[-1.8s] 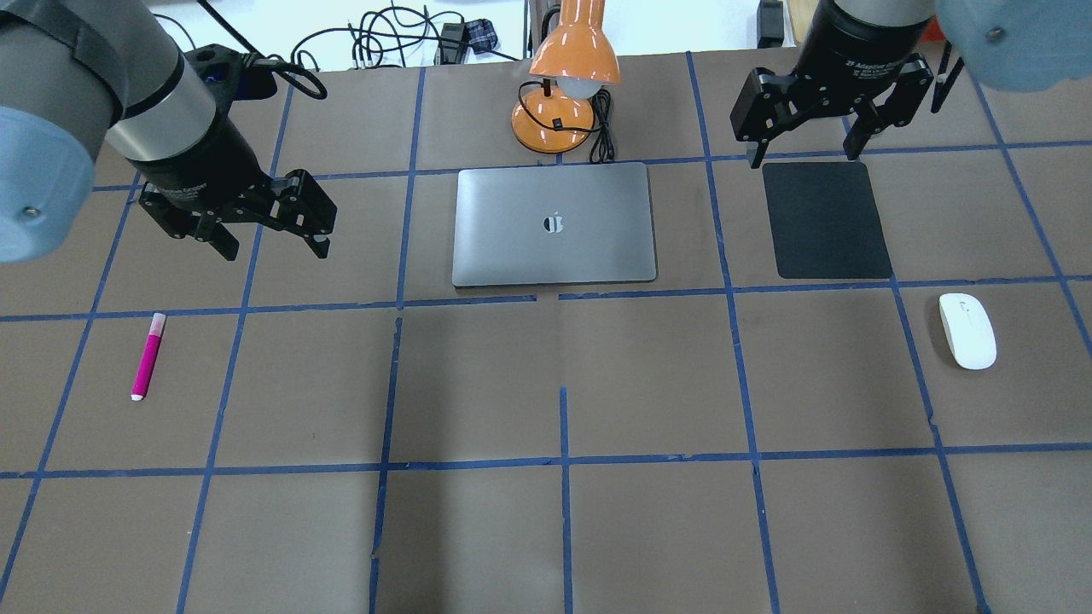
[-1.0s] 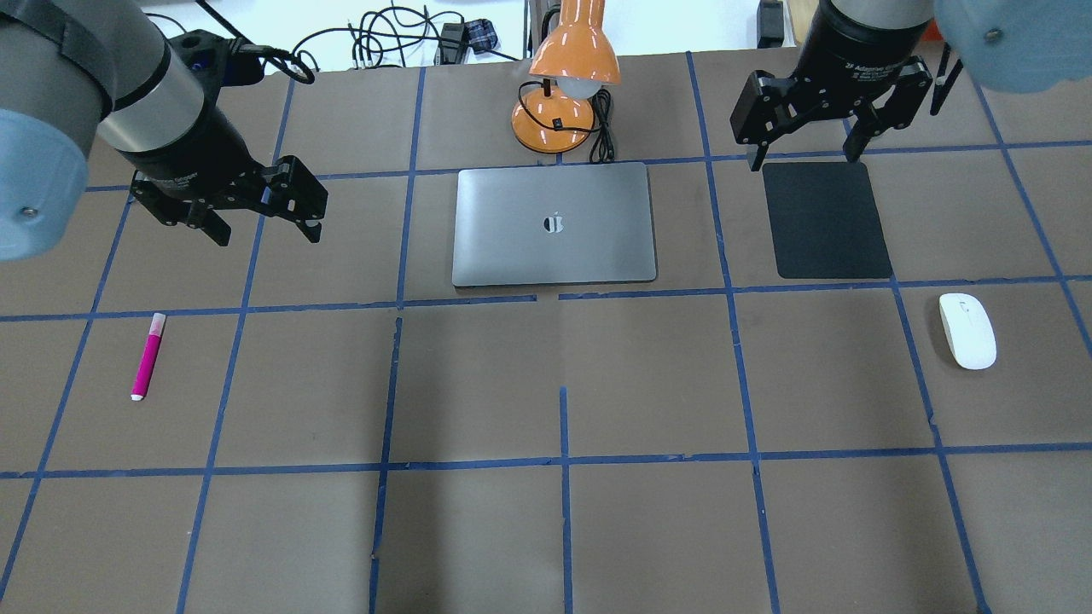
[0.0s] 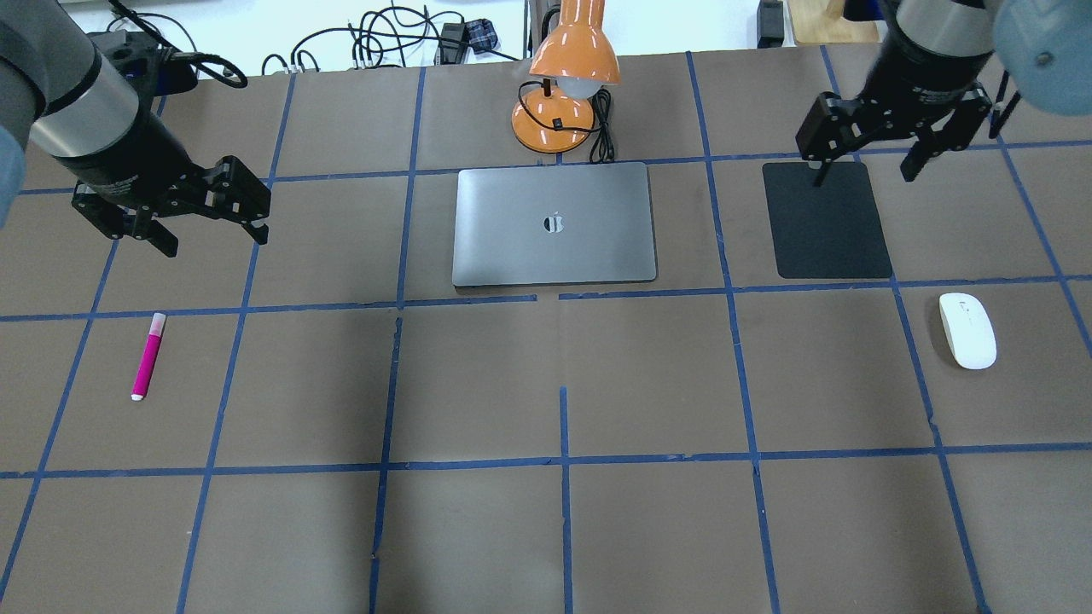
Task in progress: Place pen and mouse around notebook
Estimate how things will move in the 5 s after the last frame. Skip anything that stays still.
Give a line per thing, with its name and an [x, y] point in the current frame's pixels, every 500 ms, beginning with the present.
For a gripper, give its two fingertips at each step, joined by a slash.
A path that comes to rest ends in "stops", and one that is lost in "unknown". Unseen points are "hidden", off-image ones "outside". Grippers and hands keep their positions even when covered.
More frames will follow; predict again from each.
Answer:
pink marker pen: [148, 356] [148, 356] [148, 356] [148, 356] [148, 356] [148, 356] [148, 356] [148, 356] [148, 356] [158, 336] [174, 301]
white computer mouse: [967, 329] [967, 329] [967, 329] [967, 329] [967, 320] [967, 310] [963, 290] [890, 223] [833, 199] [825, 203] [823, 204]
robot's left gripper: [177, 251]/[260, 239] [125, 259]/[206, 243] [74, 275]/[147, 263] [58, 315]/[122, 313] [83, 352]/[143, 354] [99, 356]/[157, 357] [119, 363]/[159, 364] [129, 367]/[160, 367] [142, 369]/[152, 369] [129, 356]/[139, 355] [134, 302]/[145, 300]
robot's right gripper: [825, 182]/[909, 177] [943, 256]/[1017, 255] [930, 279]/[996, 277] [939, 301]/[1003, 301] [931, 320]/[994, 321] [940, 321]/[981, 322] [928, 262]/[969, 260] [836, 189]/[874, 187] [804, 194]/[840, 195] [797, 195]/[848, 196] [782, 165]/[844, 163]

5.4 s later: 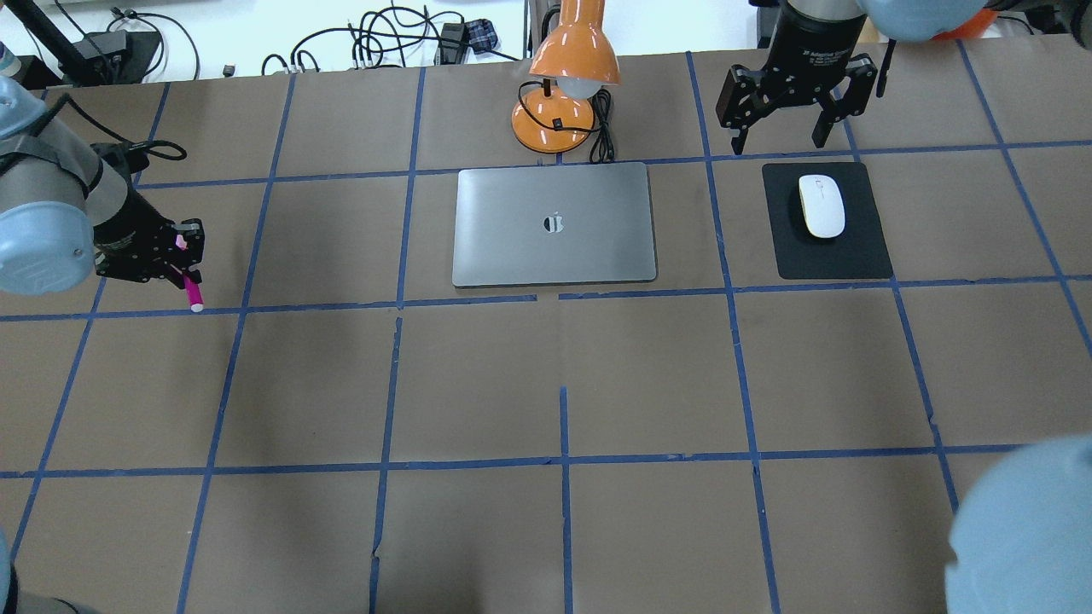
pink marker pen: [188, 269] [284, 265] [401, 279] [470, 299] [503, 312] [536, 325] [560, 333] [560, 332] [551, 332] [543, 332] [543, 333]
robot's left gripper: [187, 283]/[198, 279] [287, 277]/[297, 271] [406, 294]/[413, 286] [487, 308]/[492, 298] [534, 333]/[537, 323] [555, 349]/[557, 340] [571, 339]/[572, 329] [568, 338]/[568, 328] [562, 338]/[562, 328] [552, 341]/[553, 325] [554, 324]/[559, 299]
robot's right gripper: [738, 149]/[813, 142] [737, 192]/[826, 183] [754, 189]/[843, 183] [742, 167]/[830, 160] [738, 170]/[826, 163] [739, 172]/[826, 165] [740, 162]/[827, 154] stops

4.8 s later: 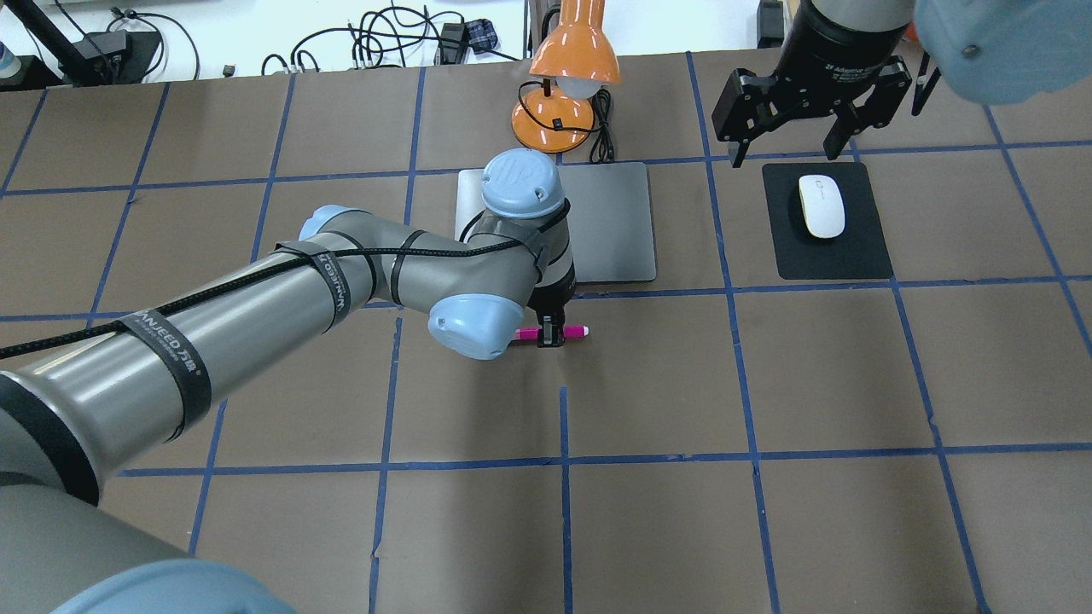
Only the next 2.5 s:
robot's left gripper: [556, 339]/[557, 322] [535, 304]/[552, 270] [430, 272]/[481, 233] [303, 239]/[372, 219] [238, 228]/[315, 217] [223, 240]/[304, 230]
robot's right gripper: [736, 158]/[823, 151] [735, 160]/[823, 153] [736, 160]/[823, 153] [739, 167]/[826, 160] [743, 179]/[829, 172] [736, 183]/[822, 177]

